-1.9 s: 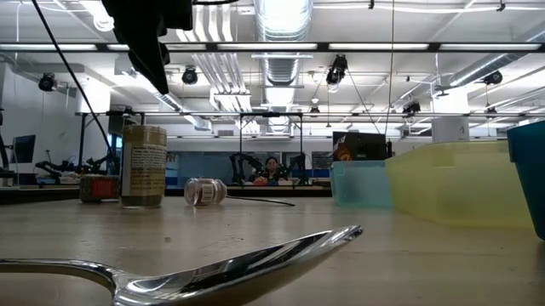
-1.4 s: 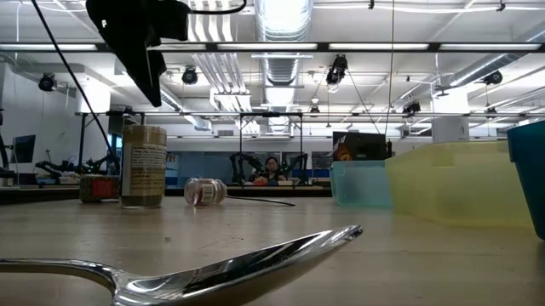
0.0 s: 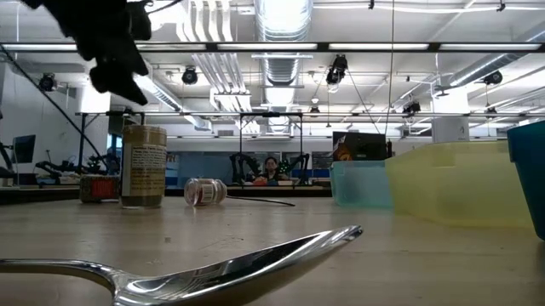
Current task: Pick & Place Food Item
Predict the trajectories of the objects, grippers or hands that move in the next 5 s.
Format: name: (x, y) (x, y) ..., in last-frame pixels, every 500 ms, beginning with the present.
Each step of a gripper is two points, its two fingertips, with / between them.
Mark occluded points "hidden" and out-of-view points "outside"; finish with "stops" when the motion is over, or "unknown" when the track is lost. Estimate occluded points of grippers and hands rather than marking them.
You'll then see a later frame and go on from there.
robot's left gripper: (146, 104)/(147, 76) (126, 131)/(130, 112) (132, 134)/(132, 113) (136, 124)/(131, 96) (131, 138)/(123, 117) (137, 150)/(131, 130) (137, 154)/(129, 133) (139, 155)/(132, 132) (147, 159)/(143, 138) (156, 166)/(155, 147) (162, 174)/(165, 159)

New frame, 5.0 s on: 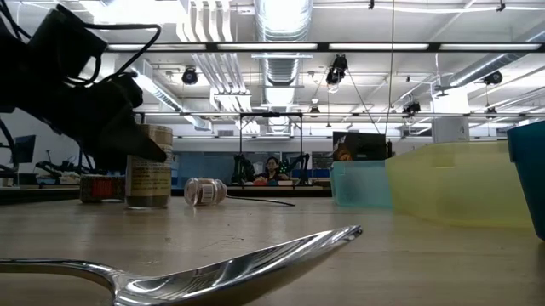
tall spice jar with gold lid: (149, 167) (149, 167) (149, 164) (159, 129) (175, 72) (180, 53) (178, 58) (190, 48) (207, 35) (215, 25) (227, 15)
robot's left gripper: (162, 174)/(165, 159) (166, 173)/(169, 159) (167, 171)/(169, 160) (179, 154)/(176, 133) (209, 77)/(198, 38) (206, 68)/(204, 21) (202, 81)/(205, 34) (219, 74)/(222, 21) (246, 55)/outside (244, 50)/outside (254, 40)/outside
robot's right gripper: outside outside outside outside outside outside outside outside/(421, 30) outside/(399, 55) outside/(341, 30) outside/(304, 28)

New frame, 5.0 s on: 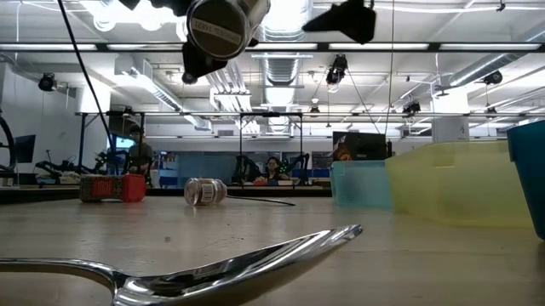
tall spice jar with gold lid: (227, 15) (211, 6) (212, 6) (212, 7) (214, 8) (219, 12) (219, 6) (220, 4) (219, 3) (216, 3) (212, 2)
robot's left gripper: (254, 40)/outside (246, 28)/outside (245, 27)/outside (246, 24)/outside (247, 29)/outside (255, 29)/outside (255, 21)/outside (256, 20)/outside (257, 15)/outside (257, 14)/outside (252, 14)/outside
robot's right gripper: outside/(304, 28) outside outside/(234, 2) outside/(241, 13) outside/(248, 17) outside/(249, 20) outside/(243, 18) outside/(242, 14) outside/(238, 1) outside outside

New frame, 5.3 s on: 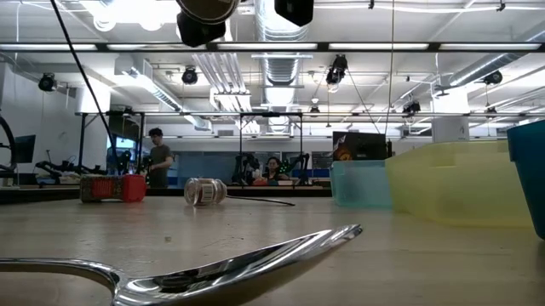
tall spice jar with gold lid: (209, 1) (236, 7) (276, 25) (341, 65) (363, 98) (370, 125) (363, 143) (356, 160) (354, 168) stops
robot's left gripper: outside outside outside (189, 16)/outside (193, 23)/outside (189, 10)/outside (182, 11)/outside (181, 13)/outside stops
robot's right gripper: outside outside outside/(286, 13) (341, 33)/(354, 57) (367, 80)/(383, 92) (364, 99)/(381, 108) (355, 117)/(373, 122) (344, 136)/(365, 140) (344, 143)/(366, 146) (342, 146)/(367, 149) (339, 146)/(364, 149)

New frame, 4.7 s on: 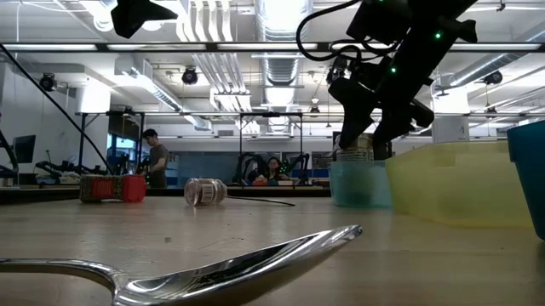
robot's right gripper: (342, 146)/(367, 149) (339, 146)/(364, 150) (334, 144)/(359, 149) (333, 143)/(359, 149) (333, 140)/(358, 148) (333, 139)/(358, 147) (333, 143)/(358, 150) (334, 144)/(357, 150) (330, 138)/(354, 144) (322, 117)/(349, 125) (336, 70)/(359, 91)

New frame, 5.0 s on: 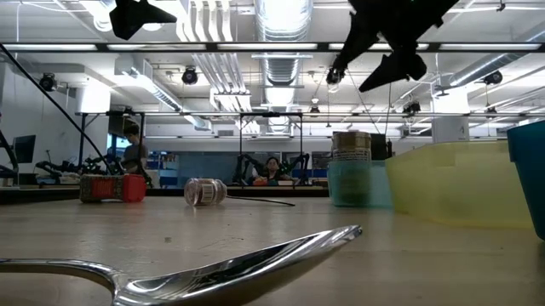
small clear glass jar: (205, 192) (205, 192) (205, 192) (205, 192) (205, 192) (205, 192) (205, 192) (205, 192) (205, 193) (206, 198) (210, 208)
thin black cable tie: (252, 200) (252, 200) (252, 200) (252, 200) (252, 200) (252, 200) (252, 200) (252, 200) (251, 199) (248, 194) (246, 156)
robot's left gripper: (178, 20)/outside (178, 20)/outside (184, 10)/outside (217, 26)/outside (229, 116)/(240, 95) (242, 155)/(253, 150) (243, 172)/(242, 174) (237, 200)/(235, 204) (236, 209)/(235, 210) (239, 199)/(239, 199) (253, 159)/(253, 159)
robot's right gripper: (336, 70)/(359, 91) (339, 24)/(350, 60) (331, 1)/(342, 40) outside/(343, 39) outside/(343, 34) outside/(344, 32) outside/(344, 29) outside/(344, 27) outside/(344, 25) outside/(344, 25) outside/(349, 32)

